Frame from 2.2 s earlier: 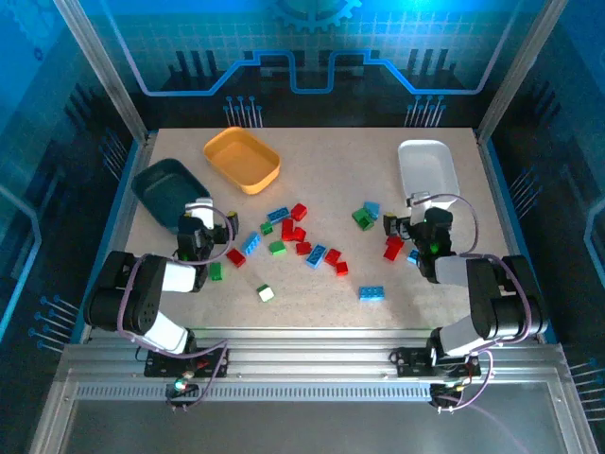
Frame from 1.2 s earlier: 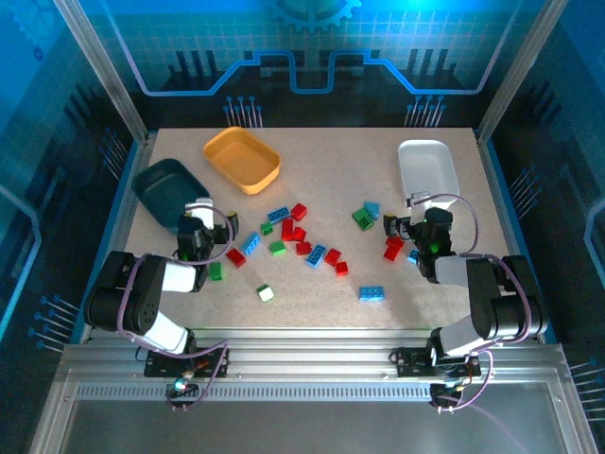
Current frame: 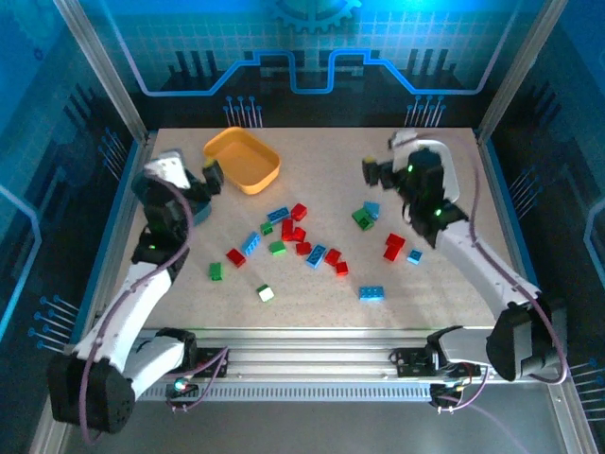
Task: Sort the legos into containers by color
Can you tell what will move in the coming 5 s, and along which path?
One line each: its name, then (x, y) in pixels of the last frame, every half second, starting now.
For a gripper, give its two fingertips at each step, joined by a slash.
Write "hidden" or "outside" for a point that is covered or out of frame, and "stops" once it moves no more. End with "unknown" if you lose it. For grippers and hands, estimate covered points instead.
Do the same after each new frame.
dark teal container: (171, 196) (171, 196) (171, 196) (174, 194) (185, 190) (189, 187) (193, 187) (209, 185) (229, 184) (238, 185) (245, 185)
orange container: (242, 160) (242, 160) (242, 160) (242, 160) (243, 160) (244, 160) (251, 161) (271, 161) (290, 160) (294, 159) (297, 158)
white container: (428, 174) (428, 174) (428, 174) (428, 174) (428, 174) (428, 174) (428, 174) (428, 174) (424, 171) (413, 164) (392, 156)
robot's left gripper: (171, 166)/(209, 160) (160, 188)/(189, 166) (184, 189)/(209, 169) (205, 185)/(229, 167) (221, 178)/(246, 163) (225, 184)/(245, 177) (231, 185)/(241, 182) (249, 181)/(256, 180) (277, 178)/(283, 179) (273, 176)/(293, 179) (254, 170)/(259, 167)
robot's right gripper: (371, 159)/(408, 151) (385, 166)/(414, 170) (373, 172)/(403, 175) (367, 175)/(396, 176) (367, 175)/(395, 177) (377, 175)/(403, 178) (382, 181)/(403, 183) (384, 180)/(400, 181) (391, 177)/(411, 179) (394, 180)/(399, 180) (371, 165)/(372, 164)

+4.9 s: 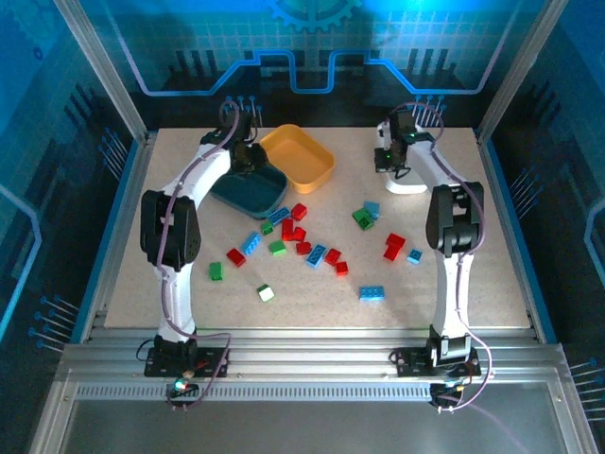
dark teal container: (245, 185) (244, 185) (242, 184) (236, 182) (233, 181) (233, 186) (234, 188) (236, 188) (242, 184) (248, 178) (250, 177)
orange container: (297, 158) (297, 158) (294, 161) (289, 166) (288, 168) (287, 168) (287, 168) (287, 168) (292, 168) (301, 170) (303, 170)
white container: (405, 158) (362, 152) (351, 160) (349, 174) (346, 168) (343, 162) (342, 163) (342, 163) (344, 163) (353, 167) (357, 168)
robot's left gripper: (254, 167)/(262, 164) (252, 185)/(254, 184) (248, 178)/(249, 178) (251, 186)/(252, 186) (250, 193)/(250, 193) (258, 202)/(259, 202) (243, 181)/(260, 180) (249, 178)/(267, 170) (264, 170)/(282, 166) (272, 172)/(291, 171) (256, 167)/(284, 164)
robot's right gripper: (381, 166)/(383, 166) (341, 164)/(342, 163) (334, 175)/(335, 175) (329, 192)/(330, 192) (328, 171)/(330, 171) (320, 173)/(325, 173) (317, 166)/(331, 167) (312, 167)/(329, 169) (307, 171)/(324, 173) (316, 182)/(332, 185) (337, 165)/(359, 167)

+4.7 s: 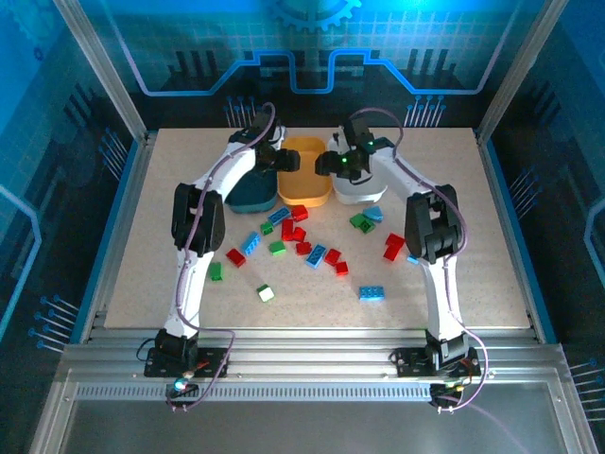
red lego brick: (391, 253) (391, 253) (391, 253) hidden hidden hidden hidden (340, 176) stops
robot's left gripper: (272, 166)/(294, 166) (241, 175)/(270, 166) (245, 264)/(266, 249) (239, 267)/(257, 254) (237, 273)/(256, 259) (243, 274)/(263, 257) (244, 265)/(264, 250) (249, 273)/(267, 258) (250, 276)/(267, 262) (249, 277)/(266, 263) (245, 276)/(265, 260)
robot's right gripper: (319, 171)/(337, 174) (368, 191)/(391, 196) (383, 247)/(407, 255) (383, 253)/(399, 260) (386, 248)/(395, 251) (359, 179)/(368, 180) (341, 171)/(359, 172) (355, 231)/(384, 231) (359, 304)/(392, 301) (363, 300)/(381, 298) (343, 245)/(362, 242)

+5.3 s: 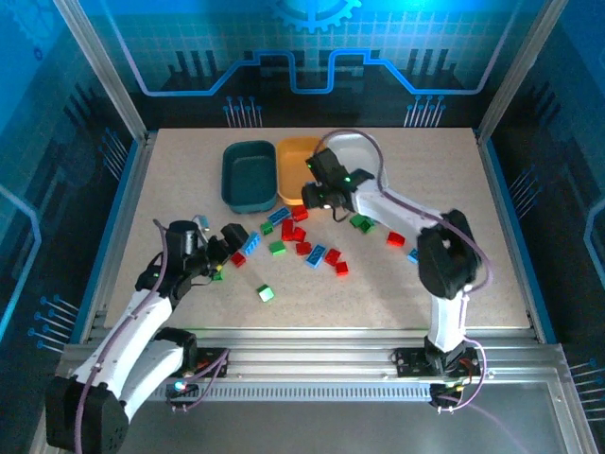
long blue lego brick: (313, 188) (308, 184) (302, 179) (298, 176) stops
green lego brick: (266, 293) (266, 293) (266, 293) (266, 293) hidden hidden hidden (253, 183) (252, 186) (248, 186) (247, 186)
robot's left gripper: (227, 254)/(246, 234) (226, 259)/(246, 239) (243, 272)/(264, 258) (242, 306)/(270, 289) (250, 300)/(273, 287) (254, 295)/(263, 291) (260, 227)/(269, 223) (248, 181)/(256, 176) (236, 184)/(264, 170) (238, 264)/(263, 247) (233, 272)/(255, 254)
robot's right gripper: (311, 198)/(328, 194) (293, 178)/(315, 172) (311, 209)/(334, 202) (336, 233)/(360, 226) (335, 236)/(359, 230) (335, 237)/(358, 232) (334, 236)/(357, 230) (345, 239)/(369, 234) (340, 242)/(367, 236) (330, 254)/(353, 249) (336, 271)/(347, 269)

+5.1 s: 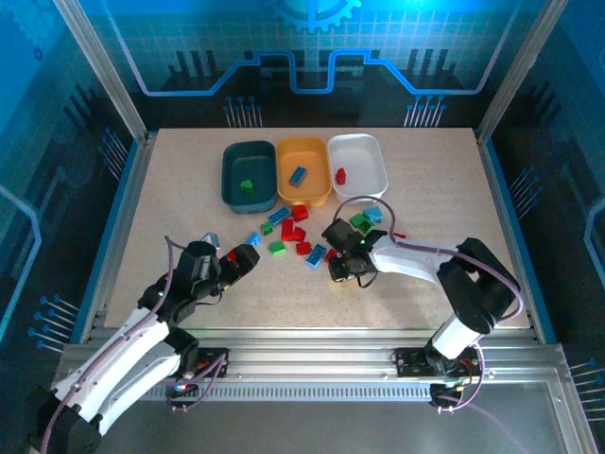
green lego brick: hidden hidden hidden (216, 271) (217, 271) (222, 270) (230, 258) (242, 230) (254, 201) (262, 183) (263, 180)
robot's left gripper: (233, 272)/(255, 254) (227, 275)/(251, 256) (208, 277)/(235, 256) (197, 275)/(220, 259) (208, 269)/(229, 257) (216, 269)/(230, 260) (220, 270)/(229, 265) (230, 201)/(239, 197) (252, 179)/(267, 173) (234, 203)/(261, 195) (241, 243)/(260, 241)
robot's right gripper: (337, 272)/(347, 269) (344, 197)/(354, 196) (348, 175)/(369, 176) (339, 209)/(363, 209) (337, 220)/(360, 218) (338, 223)/(361, 222) stops

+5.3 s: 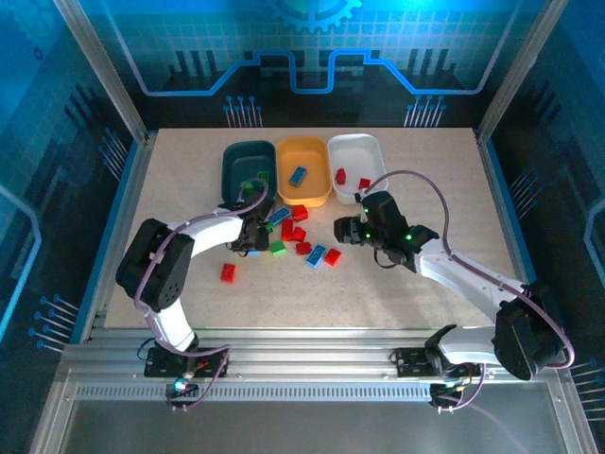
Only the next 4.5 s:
red lego brick: (228, 272) (226, 279) (223, 285) stops
long blue lego brick: (252, 246) hidden hidden (301, 190) stops
robot's left gripper: (244, 245)/(260, 245) (252, 242)/(260, 242) (293, 175)/(301, 174) (286, 178)/(317, 175) (239, 256)/(268, 245) (231, 271)/(255, 256) (228, 276)/(253, 262) stops
robot's right gripper: (340, 225)/(362, 223) (340, 225)/(362, 223) (341, 225)/(363, 223) (339, 226)/(362, 224) (331, 255)/(352, 249) (329, 274)/(350, 265) (330, 260)/(351, 253) (330, 258)/(348, 250) (332, 256)/(346, 249) (327, 233)/(341, 227)

